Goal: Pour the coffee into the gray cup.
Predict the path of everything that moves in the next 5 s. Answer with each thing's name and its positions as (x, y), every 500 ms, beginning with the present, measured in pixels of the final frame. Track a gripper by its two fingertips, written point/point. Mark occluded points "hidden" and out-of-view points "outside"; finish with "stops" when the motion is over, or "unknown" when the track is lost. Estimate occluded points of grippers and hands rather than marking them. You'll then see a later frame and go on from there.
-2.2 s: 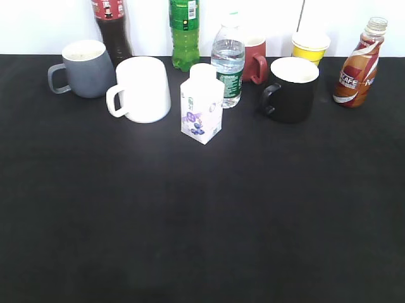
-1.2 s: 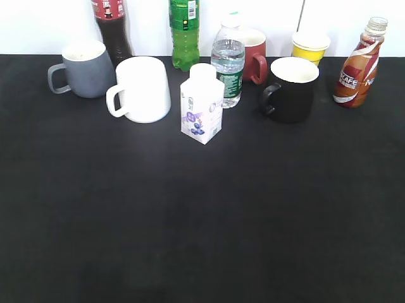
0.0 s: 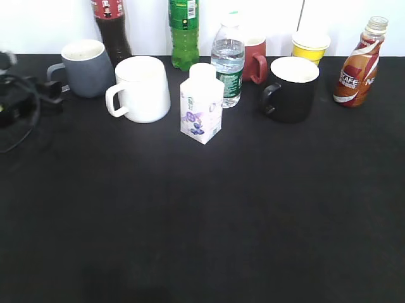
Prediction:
gray mug: (85, 69) (81, 68) (69, 49) (24, 49) (74, 81) (128, 112) (128, 105) (128, 105) (138, 120) (148, 138) (151, 147)
Nescafe coffee bottle: (359, 66) (359, 66) (359, 66) (359, 66) (359, 66) (359, 66) (361, 65) (372, 47) (302, 25) (229, 35) (212, 49)
robot's left gripper: (37, 84)/(58, 87) (55, 73)/(59, 73) (41, 49)/(44, 49) outside (94, 83)/(98, 85) (102, 88)/(105, 89) (101, 80)/(105, 82) (101, 80)/(105, 82) (116, 89)/(120, 91) (133, 97)/(136, 100) (136, 105)/(139, 109)
robot's right gripper: outside outside outside outside outside (359, 93)/(395, 92) (343, 80)/(377, 82) (340, 74)/(368, 74) (292, 31)/(325, 20) (206, 75)/(232, 44) (209, 81)/(222, 38)

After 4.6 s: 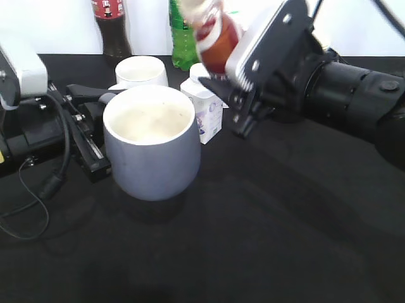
gray mug: (150, 142) (151, 148) (152, 153) stops
Nescafe coffee bottle: (215, 39) (211, 52) (208, 61) (210, 59) (210, 59) (210, 59) (210, 59) (210, 59) (209, 59) stops
robot's left gripper: (134, 98)/(137, 101) (137, 105)/(139, 109) stops
robot's right gripper: (206, 78)/(230, 43) (209, 76)/(220, 32) (212, 65)/(218, 20) (215, 63)/(219, 18) (215, 62)/(219, 18) (216, 62)/(219, 17) (216, 62)/(219, 17) (216, 60)/(218, 16) (216, 57)/(218, 12) stops

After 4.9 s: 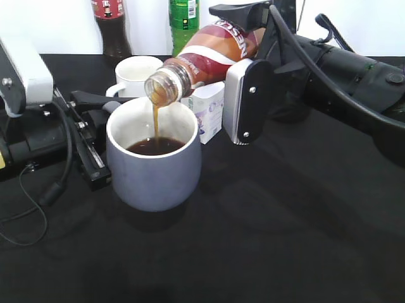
gray mug: (152, 153) (152, 154) (152, 154) (142, 136) (111, 102) (37, 64) (46, 60) (70, 69) (73, 76) stops
Nescafe coffee bottle: (208, 57) (209, 50) (210, 43) (222, 34) (236, 27) (237, 29) stops
robot's left gripper: (137, 105)/(140, 109) (137, 106)/(140, 109) (137, 106)/(140, 109) (137, 106)/(140, 109) (92, 67)/(95, 69) outside (7, 51)/(11, 51) (50, 66)/(53, 66) (45, 66)/(56, 69) (31, 77)/(44, 79) (21, 88)/(45, 91)
robot's right gripper: (216, 57)/(218, 12) (216, 56)/(218, 12) (214, 57)/(220, 11) (201, 47)/(233, 29) (202, 51)/(234, 34) (204, 56)/(235, 40) stops

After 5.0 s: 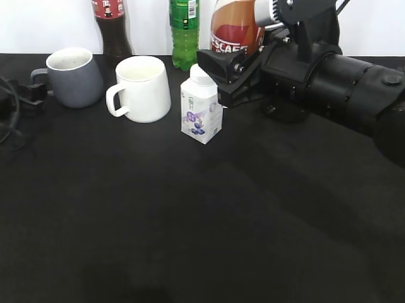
Nescafe coffee bottle: (237, 32) (320, 12) (376, 9) (385, 32) (366, 61) (355, 70) stops
robot's left gripper: (20, 87)/(44, 90) outside/(8, 42) (4, 32)/(37, 41) (10, 32)/(42, 41) (18, 32)/(49, 41) (19, 32)/(49, 41) (15, 68)/(45, 75) outside/(6, 119) outside outside outside
robot's right gripper: (204, 57)/(235, 41) (222, 29)/(256, 16) (378, 1)/outside (351, 60)/(382, 58) (334, 88)/(360, 85) (330, 95)/(359, 92) (374, 88)/outside (351, 135)/(394, 123) outside outside outside

